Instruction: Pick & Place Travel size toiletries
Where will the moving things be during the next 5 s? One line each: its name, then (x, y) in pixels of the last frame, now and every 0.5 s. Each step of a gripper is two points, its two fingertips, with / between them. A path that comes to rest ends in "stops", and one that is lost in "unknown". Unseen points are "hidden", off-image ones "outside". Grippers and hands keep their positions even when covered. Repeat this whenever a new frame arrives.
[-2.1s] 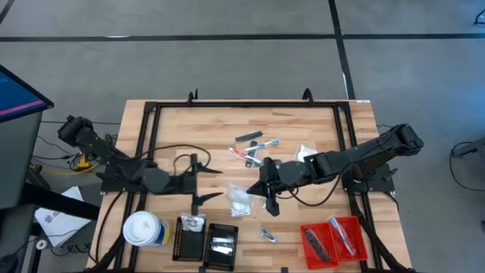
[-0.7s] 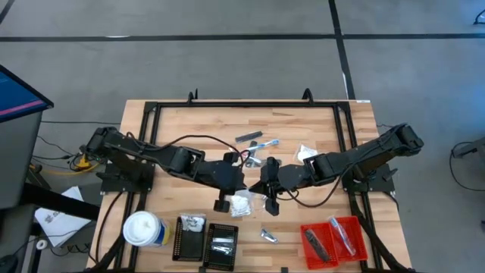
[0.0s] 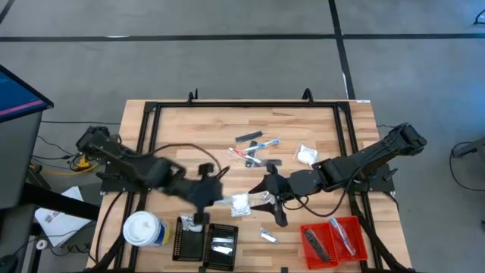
clear bag of cotton pads: (221, 201) (193, 220) (193, 239) (204, 265) (224, 260) (220, 259) (221, 248) (231, 212) (228, 228) (239, 209) (259, 190)
robot's left gripper: (223, 198)/(223, 198) (194, 213)/(194, 213) (192, 249)/(192, 249) (177, 270)/(177, 270) (213, 268)/(213, 268) (202, 271)/(202, 271) (230, 218)/(230, 218) (233, 202)/(233, 202) (214, 220)/(214, 220) (231, 192)/(231, 192) (246, 188)/(246, 188)
robot's right gripper: (250, 208)/(249, 194) (251, 211)/(249, 195) (251, 215)/(247, 198) (261, 253)/(254, 239) (243, 252)/(241, 247) (246, 250)/(245, 244) (268, 230)/(271, 222) (257, 210)/(260, 203) (267, 228)/(267, 222) (266, 209)/(266, 202) (260, 210)/(261, 187)

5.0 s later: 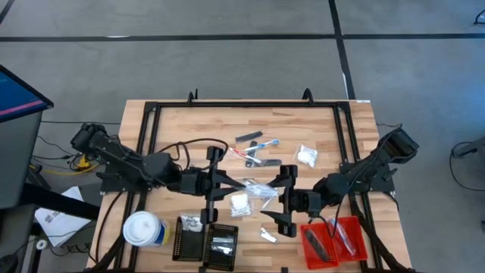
clear bag of cotton pads: (259, 190) (260, 200) (261, 199) (262, 198) (262, 202) (244, 217) (233, 232) (232, 228) stops
robot's left gripper: (246, 188)/(246, 188) (243, 199)/(243, 199) (245, 198)/(245, 198) (246, 195)/(246, 195) (232, 180)/(232, 195) (233, 188)/(231, 202) (213, 201)/(211, 214) (216, 202)/(216, 215) (218, 210)/(214, 223) (220, 212)/(216, 224) (219, 221)/(218, 224)
robot's right gripper: (260, 210)/(261, 187) (258, 204)/(259, 180) (258, 204)/(259, 181) (258, 195)/(259, 190) (267, 198)/(268, 198) (251, 215)/(251, 215) (240, 231)/(240, 231) (238, 227)/(238, 227) stops

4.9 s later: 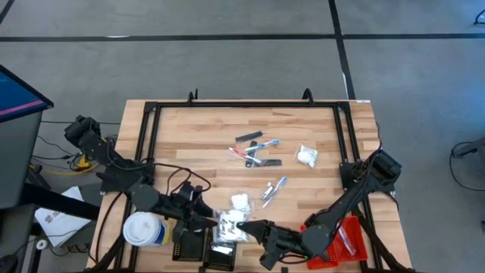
clear bag of cotton pads: (231, 226) (227, 224) (210, 232) (192, 240) (191, 228) (190, 230) (193, 228) stops
robot's left gripper: (220, 218)/(218, 225) (210, 224)/(210, 224) (187, 221)/(187, 221) (178, 246)/(178, 246) (182, 234)/(182, 234) (181, 233)/(181, 233) (191, 225)/(190, 227) (187, 216)/(186, 224) (198, 198)/(196, 204) (210, 196)/(208, 203) (220, 183)/(219, 191)
robot's right gripper: (237, 224)/(237, 224) (239, 226)/(241, 224) (254, 224)/(269, 206) (248, 213)/(265, 194) (248, 212)/(265, 194) (248, 210)/(264, 191) (247, 208)/(264, 189) (248, 208)/(265, 190) (270, 205)/(284, 184) (255, 216)/(250, 194) (269, 171)/(271, 155)

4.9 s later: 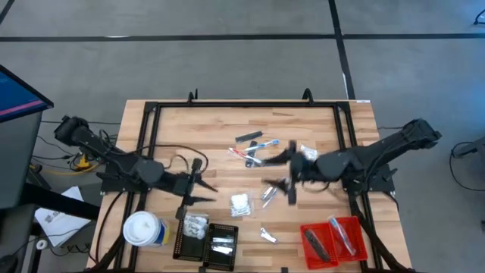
wrapped black comb: (267, 162) (267, 162) (267, 162) (267, 162) (267, 162) (267, 162) (267, 162) (267, 162) (267, 162) (267, 162) (264, 152)
robot's left gripper: (220, 191)/(217, 198) (218, 177)/(217, 185) (217, 182)/(215, 190) (217, 184)/(215, 192) (217, 184)/(215, 192) (217, 185)/(215, 193) (216, 187)/(213, 194) (225, 180)/(224, 186) (242, 195)/(242, 195) (258, 163)/(258, 163) (257, 164)/(257, 164)
robot's right gripper: (262, 181)/(263, 164) (273, 167)/(275, 155) (255, 154)/(262, 143) (253, 158)/(260, 147) (250, 158)/(256, 148) (250, 165)/(255, 153) (249, 166)/(254, 155) (261, 171)/(267, 159) (272, 185)/(279, 171) (270, 191)/(277, 178) (270, 190)/(277, 177)

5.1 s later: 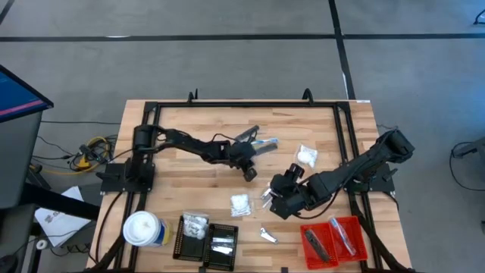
wrapped black comb: (264, 149) (264, 149) (264, 149) (264, 158) (264, 167) (264, 174) (264, 174) (263, 174) (264, 174) stops
red and white toothbrush: hidden hidden (235, 159) (233, 162) (231, 166) (229, 169) stops
robot's left gripper: (253, 166)/(253, 166) (239, 148)/(239, 148) (249, 145)/(249, 145) (264, 145)/(264, 145) (262, 162)/(262, 162) (262, 172)/(262, 172) (249, 172)/(249, 172) (253, 173)/(253, 173) stops
robot's right gripper: (271, 192)/(277, 178) (270, 190)/(277, 177) (268, 184)/(276, 172) (270, 187)/(278, 174) (271, 187)/(278, 174) (270, 188)/(277, 175) (269, 182)/(275, 169) (267, 188)/(271, 175) (265, 187)/(266, 173) (267, 190)/(268, 176) (270, 186)/(272, 172)

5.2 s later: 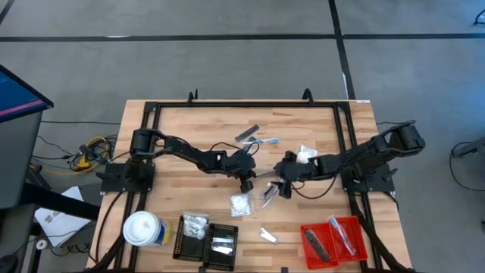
wrapped black comb: (267, 174) (267, 175) (284, 197) (302, 220) (313, 236) (314, 243) hidden hidden (319, 247) stops
wrapped black comb: (247, 133) (247, 133) (247, 133) (247, 133) (247, 133) (247, 133) (247, 133) (247, 133) (248, 136) (250, 146) (252, 157)
blue and white toothbrush: (260, 141) (260, 141) (260, 141) (260, 141) (260, 141) (260, 141) (260, 141) (260, 141) (261, 142) (264, 148) (267, 153)
blue and white toothbrush: (274, 192) (274, 192) (276, 195) (278, 198) stops
robot's left gripper: (252, 176)/(252, 177) (252, 178)/(252, 178) (249, 175)/(249, 175) (232, 154)/(232, 154) (228, 152)/(229, 152) (229, 152)/(229, 152) (231, 144)/(231, 144) (247, 123)/(247, 123) (245, 128)/(245, 128) (247, 134)/(248, 134) (243, 147)/(243, 147)
robot's right gripper: (271, 182)/(274, 169) (269, 180)/(272, 169) (269, 173)/(269, 173) (296, 214)/(296, 214) (322, 243)/(322, 243) (318, 244)/(320, 243) (304, 230)/(312, 219) (287, 203)/(293, 192) (294, 214)/(298, 205) stops

